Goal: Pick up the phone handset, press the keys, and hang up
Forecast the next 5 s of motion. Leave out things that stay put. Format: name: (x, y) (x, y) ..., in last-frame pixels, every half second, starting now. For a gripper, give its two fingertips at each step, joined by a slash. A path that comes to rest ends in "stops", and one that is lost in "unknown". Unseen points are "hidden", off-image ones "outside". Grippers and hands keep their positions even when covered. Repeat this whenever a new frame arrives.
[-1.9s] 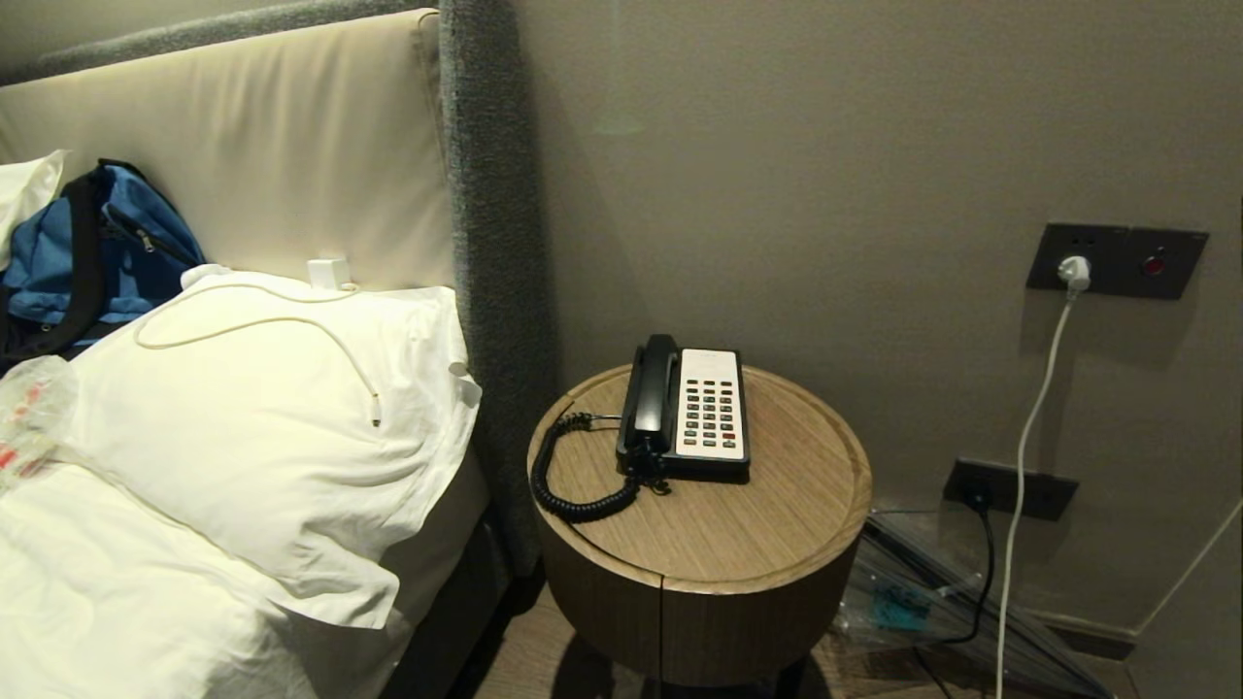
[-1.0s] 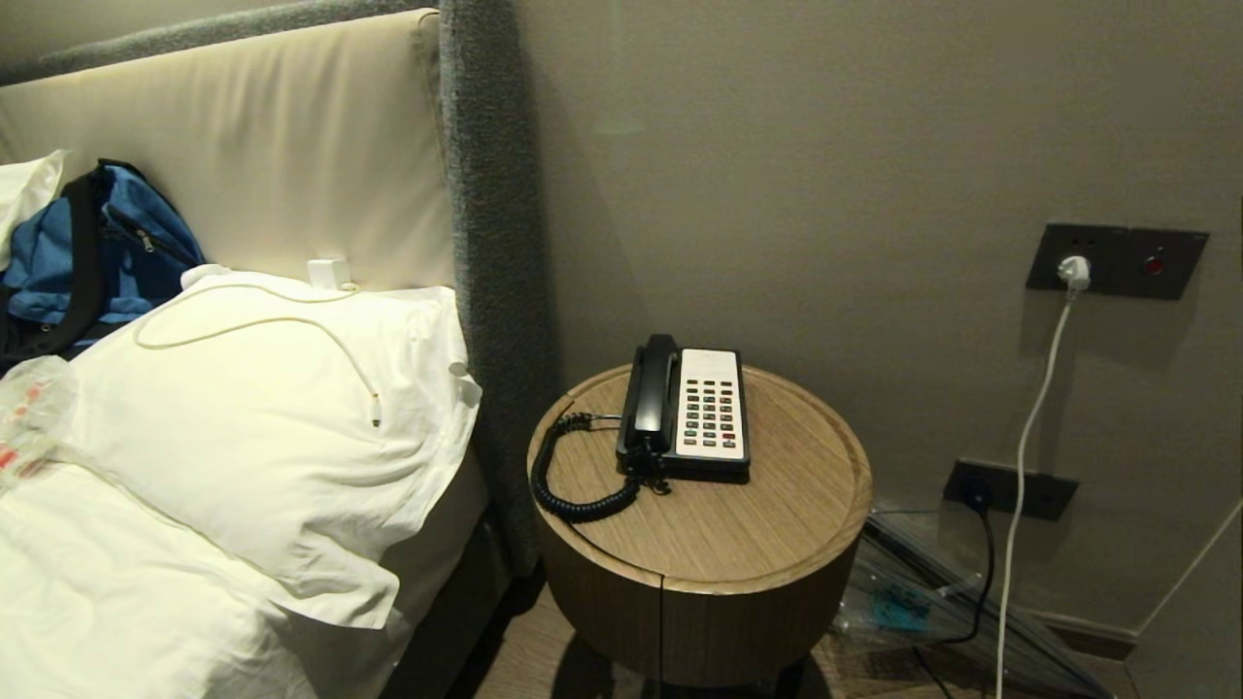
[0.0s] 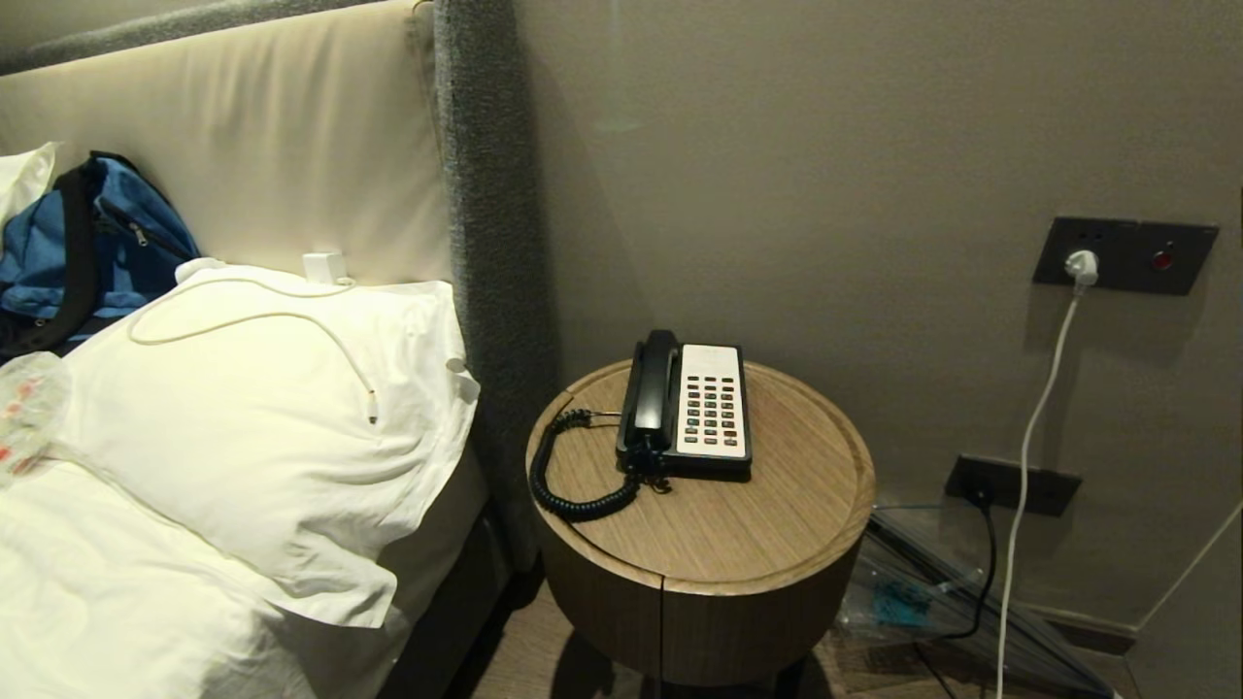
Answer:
black phone handset: (655, 390) (657, 373) (659, 355) (663, 337) (666, 326) stops
phone base with white keypad: (688, 410) (692, 393) (698, 377) (707, 362) (716, 353) stops
robot's left gripper: outside outside outside outside outside outside outside outside (355, 258)/(359, 257) (529, 259)/(534, 259) (602, 277)/(607, 277)

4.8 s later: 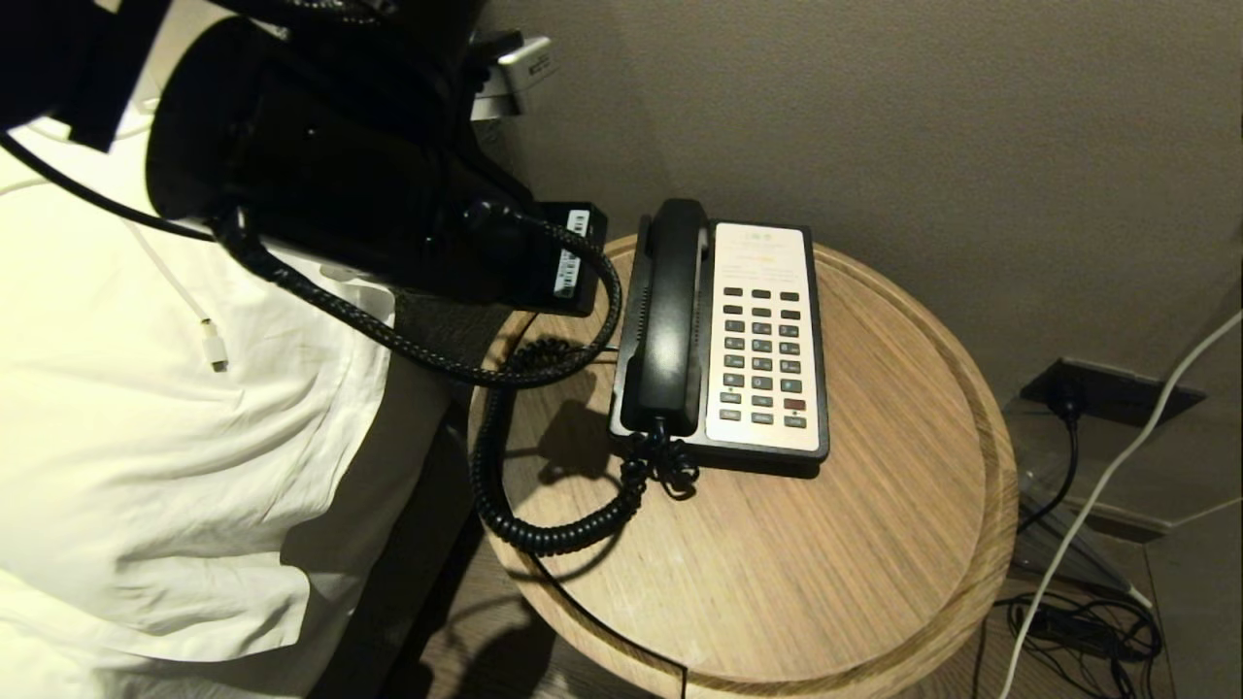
black phone handset: (668, 320) (668, 320) (668, 320) (668, 320) (668, 320) (668, 320) (668, 320) (667, 320) (660, 316) (651, 311) (626, 300)
robot's left gripper: (575, 287)/(580, 287) (614, 267)/(619, 267) (609, 282)/(660, 288) (582, 279)/(687, 299) (611, 282)/(736, 304) (604, 292)/(731, 317) (608, 298)/(727, 323) (639, 307)/(690, 318) (634, 302)/(685, 313) (624, 287)/(676, 297) (595, 266)/(651, 276)

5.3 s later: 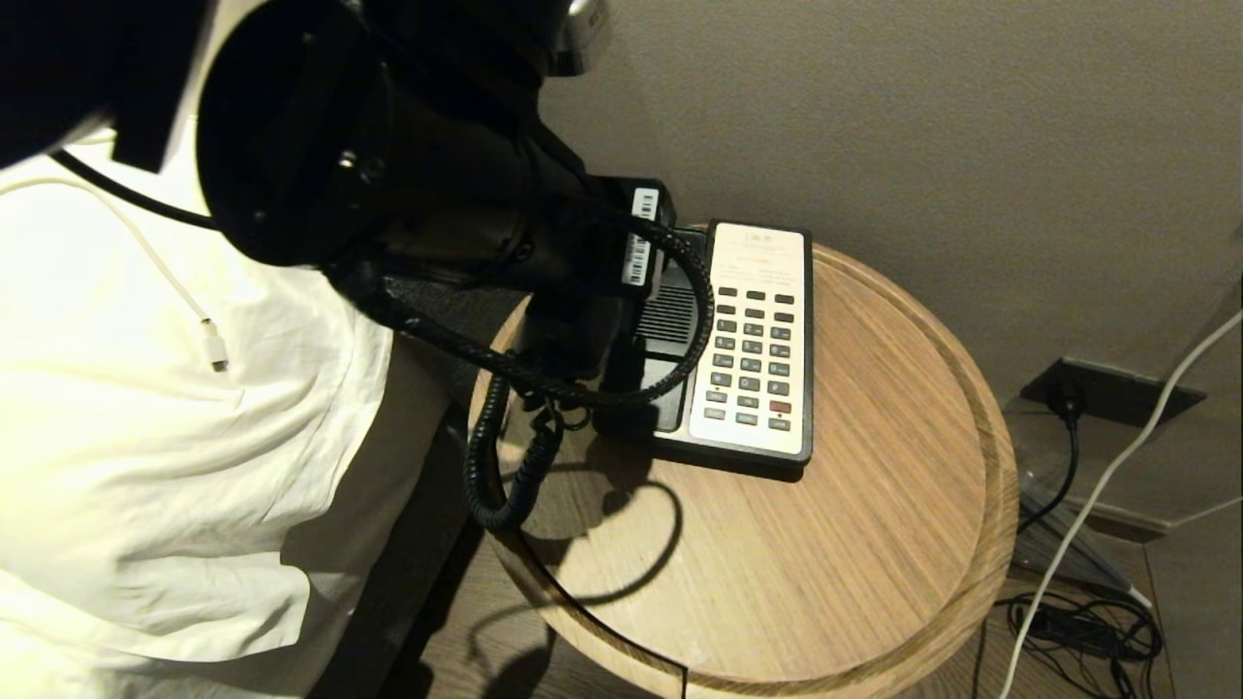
black phone handset: (598, 284) (540, 245) (482, 214) (280, 160) (123, 14) (97, 4) (94, 4) (106, 15) stops
robot's left gripper: (577, 246)/(635, 253) (529, 217)/(592, 218) (468, 186)/(534, 170) (311, 131)/(366, 71) outside outside outside outside outside outside outside
robot's right gripper: outside outside outside outside outside outside outside outside (975, 300)/(977, 301) (827, 288)/(829, 288) (801, 330)/(803, 330)

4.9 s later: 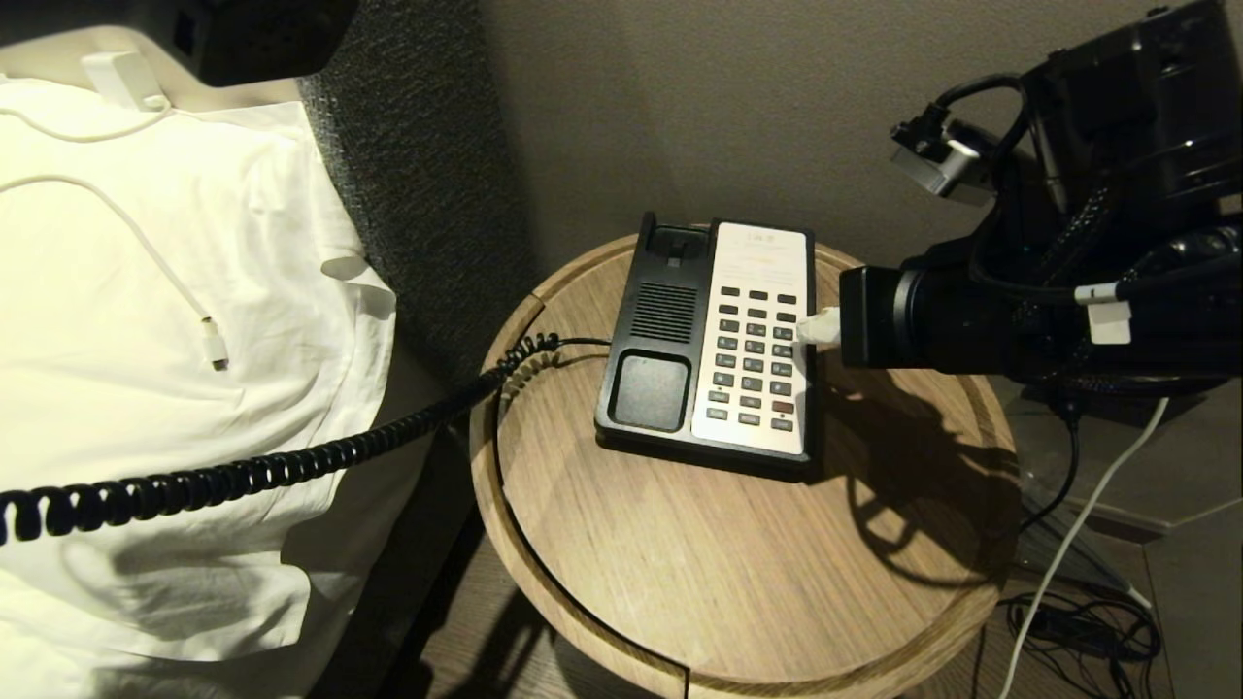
black phone handset: (109, 14) (107, 17) (105, 17) (102, 27) (101, 31) (97, 34) (93, 37) (90, 41) (91, 46) (95, 63) (85, 66)
robot's right gripper: (803, 329)/(805, 329) (788, 331)/(790, 331) (781, 340)/(783, 340) (778, 330)/(780, 330) (787, 331)/(790, 331) (786, 339)/(789, 339) (782, 343)/(785, 343) (780, 345)/(783, 345) (770, 345)/(773, 345) (755, 342)/(758, 341) (750, 347)/(753, 347)

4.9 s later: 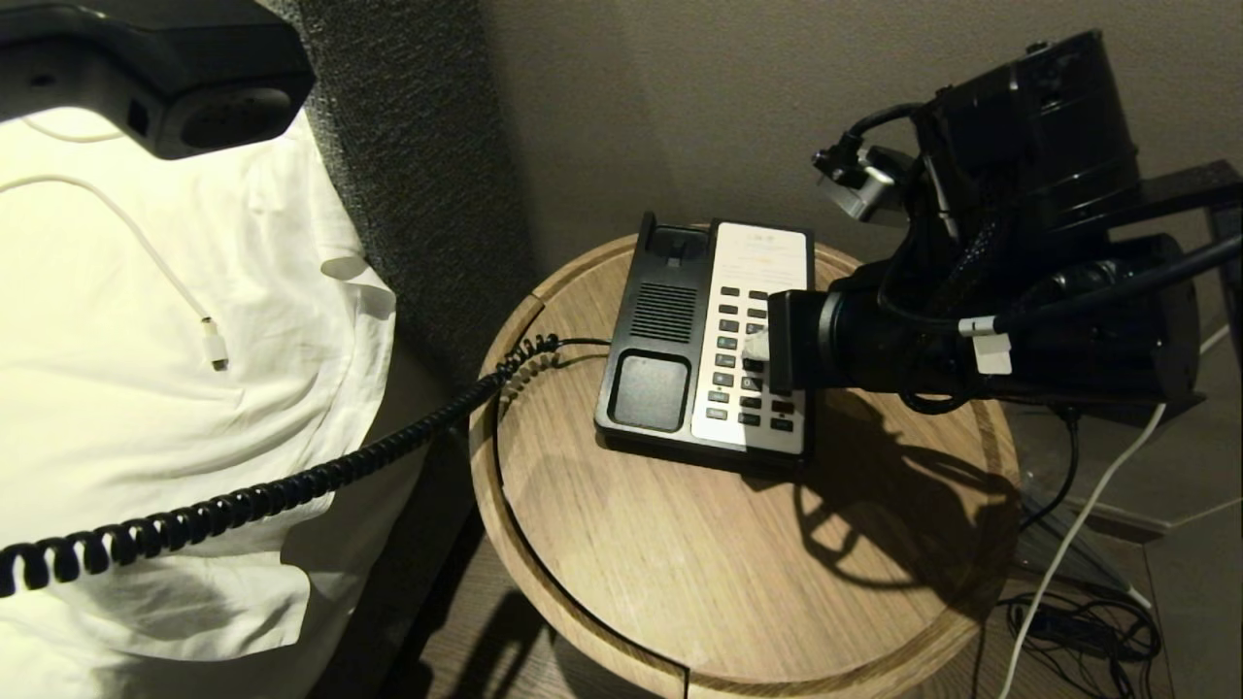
black phone handset: (86, 66) (83, 66) (81, 66) (78, 66) (71, 64) (67, 69) (67, 73) (68, 74) (68, 77) stops
robot's right gripper: (750, 346)/(753, 346) (747, 343)/(749, 342) (755, 351)/(758, 351) (757, 361)/(760, 361) (760, 371)/(762, 371) (758, 363)/(760, 363) (755, 345)/(758, 344) (762, 357)/(764, 357) (759, 363)/(761, 363) (760, 377)/(762, 377) (782, 364)/(784, 364)

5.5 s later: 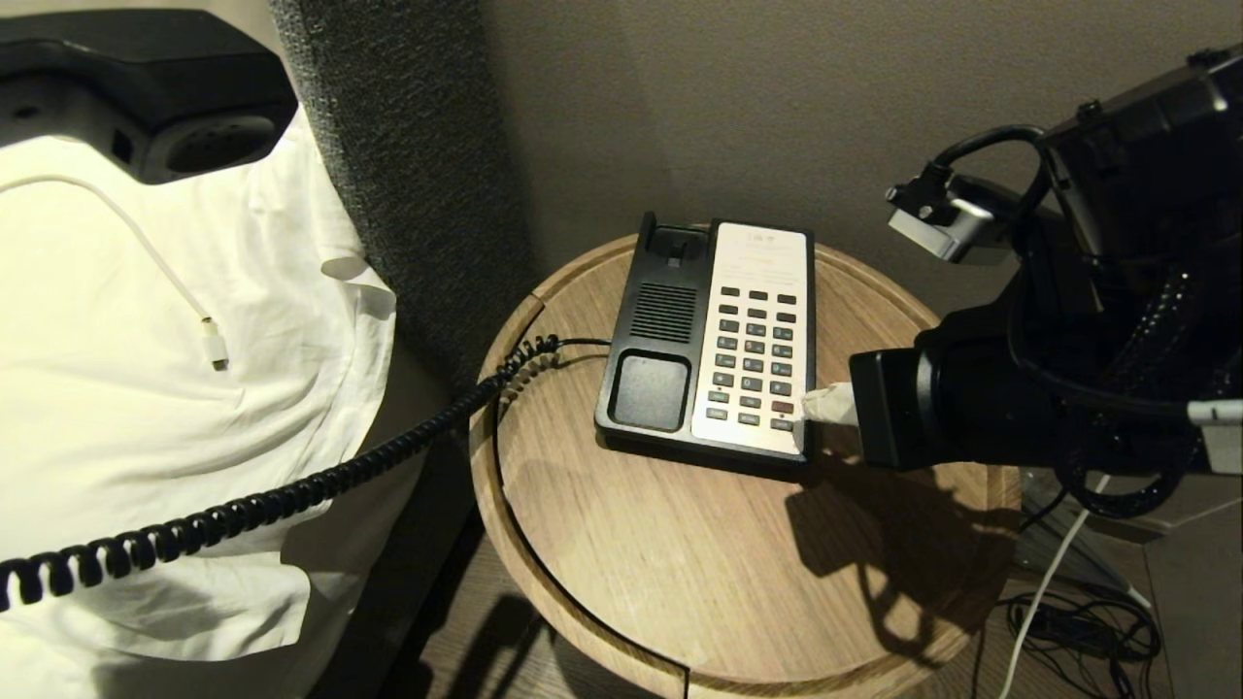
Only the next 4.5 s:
black phone handset: (74, 91) (75, 95) (76, 98) (78, 101) (76, 101) (77, 103) (80, 108) (169, 132) (356, 179) (543, 226)
robot's left gripper: outside outside outside outside outside outside outside outside (327, 196)/(387, 167) (543, 225)/(604, 215)
robot's right gripper: (809, 404)/(811, 404) (782, 416)/(784, 415) (771, 415)/(773, 414) (776, 412)/(779, 412) (781, 419)/(784, 418) (781, 425)/(783, 424) (805, 414)/(808, 413) (850, 411)/(853, 410) (1025, 413)/(1028, 413) outside

